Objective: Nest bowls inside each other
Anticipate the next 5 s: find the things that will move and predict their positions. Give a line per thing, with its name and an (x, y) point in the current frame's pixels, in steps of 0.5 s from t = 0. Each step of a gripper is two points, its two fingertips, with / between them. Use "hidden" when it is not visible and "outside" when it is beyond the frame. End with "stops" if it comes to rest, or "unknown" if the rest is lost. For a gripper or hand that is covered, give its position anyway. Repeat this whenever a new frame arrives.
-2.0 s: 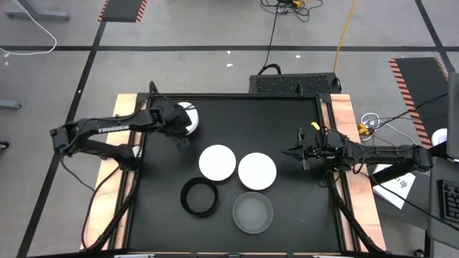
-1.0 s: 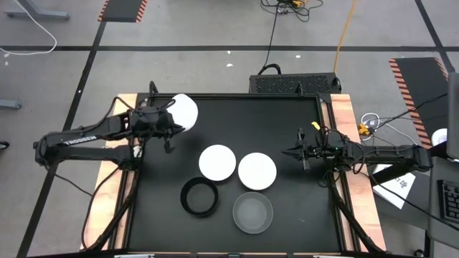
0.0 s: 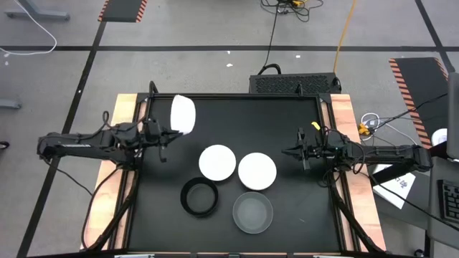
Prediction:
white bowl: (183, 115) (201, 122) (225, 135) (241, 145) (245, 150) (249, 156) (248, 157) (240, 154) (236, 156) (231, 156) (231, 156)
white bowl: (257, 171) (257, 171) (257, 171) (256, 170) (254, 167) (252, 163) (247, 160) (239, 156) (235, 157) (231, 158) (231, 158)
white bowl: (217, 163) (217, 163) (217, 163) (217, 163) (215, 162) (213, 162) (209, 161) (202, 159) (198, 159) (194, 160) (194, 160)
left gripper: (184, 134)/(183, 132) (198, 142)/(198, 140) (218, 155)/(218, 152) (233, 163)/(233, 160) (237, 168)/(237, 165) (241, 173)/(241, 170) (240, 174)/(240, 172) (232, 172)/(233, 169) (229, 173)/(229, 170) (224, 173)/(225, 171) (224, 173)/(225, 171)

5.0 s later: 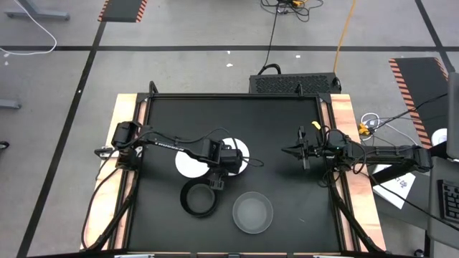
left gripper: (224, 173)/(225, 171) (224, 175)/(226, 169) (227, 175)/(229, 167) (233, 172)/(235, 164) (219, 158)/(220, 154) (202, 150)/(202, 148) (191, 147)/(191, 145) (187, 147)/(187, 145) stops
right gripper: (281, 149)/(281, 150) (281, 149)/(281, 150) (281, 149)/(281, 150) (280, 149)/(280, 150) (281, 149)/(281, 150) (281, 149)/(281, 150) (281, 149)/(281, 150) (281, 149)/(281, 150) (281, 149)/(281, 151) (282, 150)/(283, 153) (281, 152)/(285, 164)

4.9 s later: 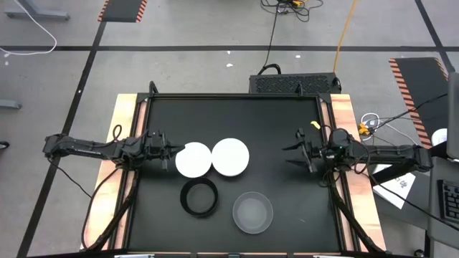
translucent gray bowl: (252, 213) (252, 213) (252, 213) (252, 213) (252, 213) (252, 213) (252, 213) (255, 213) (259, 212) (263, 204) (268, 190)
right gripper: (282, 149)/(285, 161) (277, 163)/(283, 177) (265, 170)/(274, 183) (263, 179)/(268, 192) (261, 187)/(263, 199) (260, 190)/(262, 200) (260, 193)/(261, 202) (261, 195)/(262, 200) (262, 193)/(263, 196) (263, 183)/(263, 186) (268, 169)/(269, 171)

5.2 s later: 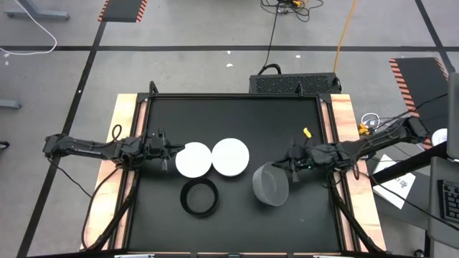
white bowl: (230, 157) (230, 157) (230, 157) (230, 157) (230, 157) (230, 157) (232, 157) (237, 157) (242, 157) (245, 158) (246, 161)
white bowl: (230, 158) (230, 158) (230, 158) (230, 158) (230, 158) (230, 158) (232, 158) (237, 158) (242, 158) (245, 160) (246, 163)
translucent gray bowl: (270, 184) (270, 173) (268, 163) (267, 158) (256, 148) (243, 149) (237, 150) (240, 151) (243, 153) (246, 155) (247, 158)
right gripper: (272, 163)/(273, 166) (274, 153)/(275, 156) (273, 144)/(273, 146) (269, 138)/(269, 140) (257, 129)/(257, 131) (242, 130)/(243, 133) (235, 132)/(236, 134) (239, 134)/(240, 136) (242, 136)/(243, 138) (245, 138)/(245, 141) (245, 140)/(246, 143)

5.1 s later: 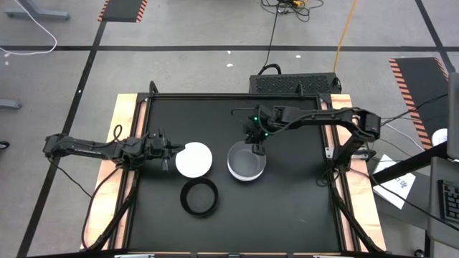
left gripper: (185, 148)/(185, 145) (185, 148)/(185, 145) (185, 148)/(185, 145) (185, 148)/(185, 145) (185, 147)/(185, 144) (184, 146)/(184, 143) (183, 146)/(183, 141) (183, 145)/(181, 136) (187, 144)/(184, 133) (191, 146)/(187, 137) (189, 149)/(185, 140)
right gripper: (245, 140)/(246, 143) (244, 137)/(245, 142) (249, 139)/(250, 143) (267, 145)/(267, 147) (278, 150)/(278, 151) (281, 153)/(281, 155) (284, 156)/(284, 158) stops

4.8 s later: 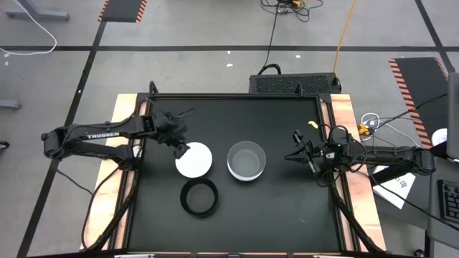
white bowl: (194, 160) (194, 160) (194, 160) (195, 159) (196, 158) (198, 155) (199, 154) (199, 154) (200, 153) (214, 151) (236, 150)
left gripper: (189, 148)/(186, 139) (188, 150)/(185, 141) (187, 149)/(185, 143) (188, 146)/(186, 142) (189, 143)/(188, 141) (191, 140)/(190, 138) (191, 139)/(190, 137) (190, 139)/(190, 137) (191, 137)/(191, 135) (206, 133)/(206, 131) (232, 131)/(232, 129)

